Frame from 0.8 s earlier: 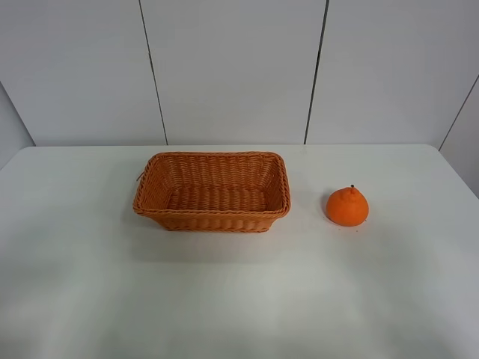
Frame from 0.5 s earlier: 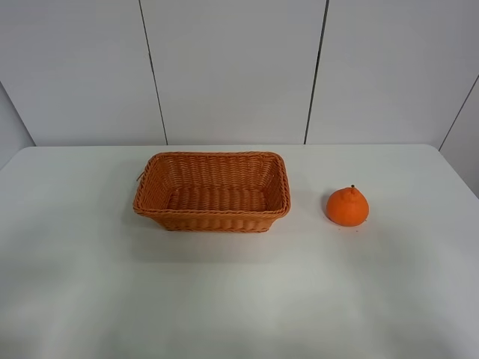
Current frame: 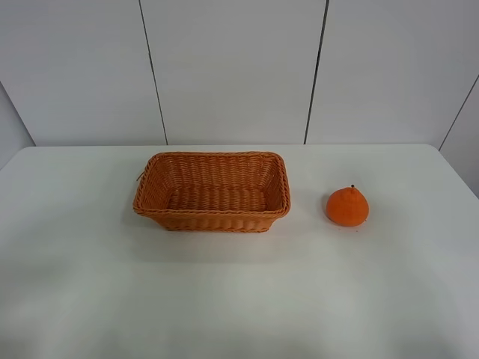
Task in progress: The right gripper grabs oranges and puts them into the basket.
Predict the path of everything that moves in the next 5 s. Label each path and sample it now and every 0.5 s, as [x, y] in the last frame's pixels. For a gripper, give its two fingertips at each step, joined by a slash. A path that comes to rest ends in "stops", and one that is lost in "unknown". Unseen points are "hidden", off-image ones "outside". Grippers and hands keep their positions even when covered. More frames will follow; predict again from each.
orange with stem: [347, 206] [347, 206] [347, 206] [347, 206] [348, 208] [331, 188] [305, 157] [279, 126] [234, 168] [227, 184] [226, 189]
black gripper: outside [384, 190]/[441, 186] [352, 185]/[401, 179] [333, 200]/[377, 194] [335, 213]/[367, 203] [321, 194]/[347, 182] [296, 162]/[321, 150] [271, 131]/[294, 118] [227, 171]/[246, 159] [212, 188]/[245, 172] [214, 160]/[256, 144]

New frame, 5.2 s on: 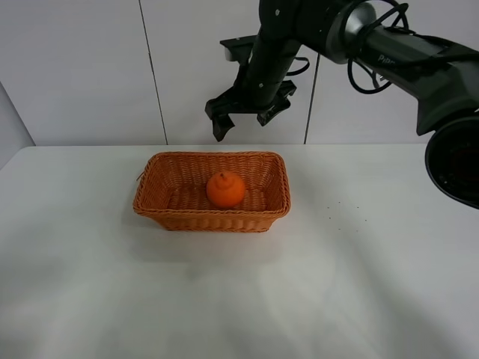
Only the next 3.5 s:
black gripper: [219, 141]/[263, 126] [293, 126]/[336, 119] [334, 139]/[383, 133] [375, 152]/[430, 148] [428, 234]/[478, 232] [457, 311]/[478, 310] outside outside

